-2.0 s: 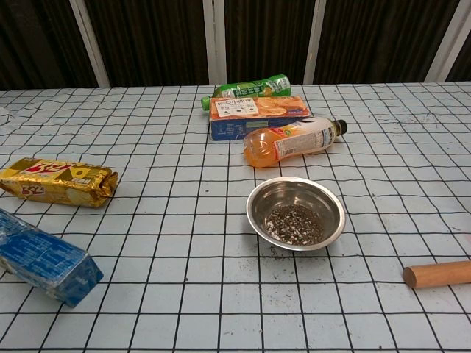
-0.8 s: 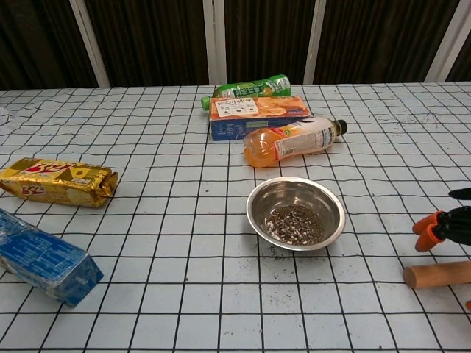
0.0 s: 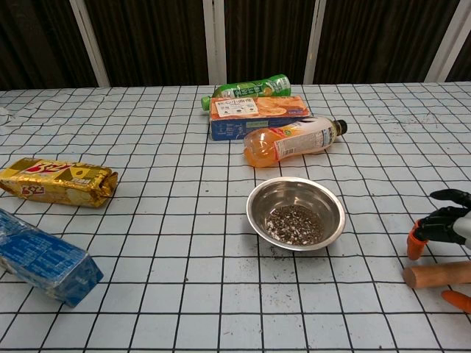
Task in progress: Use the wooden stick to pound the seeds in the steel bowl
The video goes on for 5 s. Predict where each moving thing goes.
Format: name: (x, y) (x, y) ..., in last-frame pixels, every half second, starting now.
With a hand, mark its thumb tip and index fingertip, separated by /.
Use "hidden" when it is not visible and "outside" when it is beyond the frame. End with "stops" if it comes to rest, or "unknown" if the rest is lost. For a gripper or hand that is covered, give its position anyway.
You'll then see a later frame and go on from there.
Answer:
wooden stick: (439, 274) (439, 276) (441, 281) (441, 282) (442, 282) (441, 278) (443, 240) (449, 185) (462, 162) (450, 123) (399, 86)
robot hand with orange fingertips: (442, 294)/(413, 258) (440, 298)/(414, 265) (434, 299)/(414, 273) (434, 299)/(415, 274) (434, 296)/(417, 275) (434, 292)/(416, 269) (434, 253)/(420, 227) (442, 198)/(429, 169) outside outside (439, 0)/(442, 0)

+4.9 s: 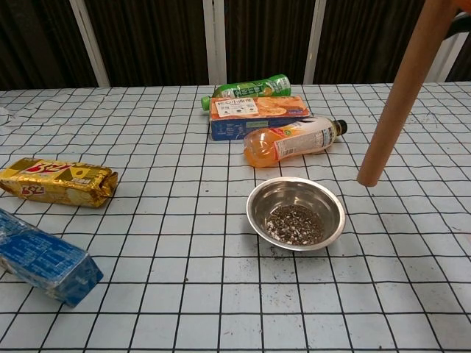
wooden stick: (409, 85) (357, 94) (331, 97) (315, 136) (315, 131) (320, 131) (321, 139) (361, 96) (421, 60) (463, 87) (464, 142)
robot hand with orange fingertips: (453, 0)/(456, 0) (383, 1)/(386, 0) (346, 26)/(358, 7) (325, 69)/(336, 49) (325, 64)/(338, 42) (328, 65)/(340, 43) (328, 77)/(339, 55) (385, 32)/(391, 23) (441, 29)/(440, 17) (455, 89)/(446, 70) (436, 117)/(423, 115)

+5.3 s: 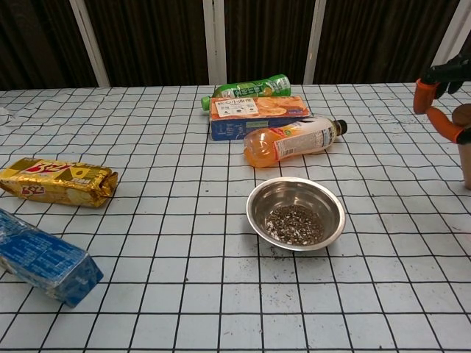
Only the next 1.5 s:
wooden stick: (466, 146) (432, 175) (414, 197) (414, 197)
robot hand with orange fingertips: (429, 110)/(419, 113) (426, 94)/(391, 54) (426, 65)/(392, 21) outside

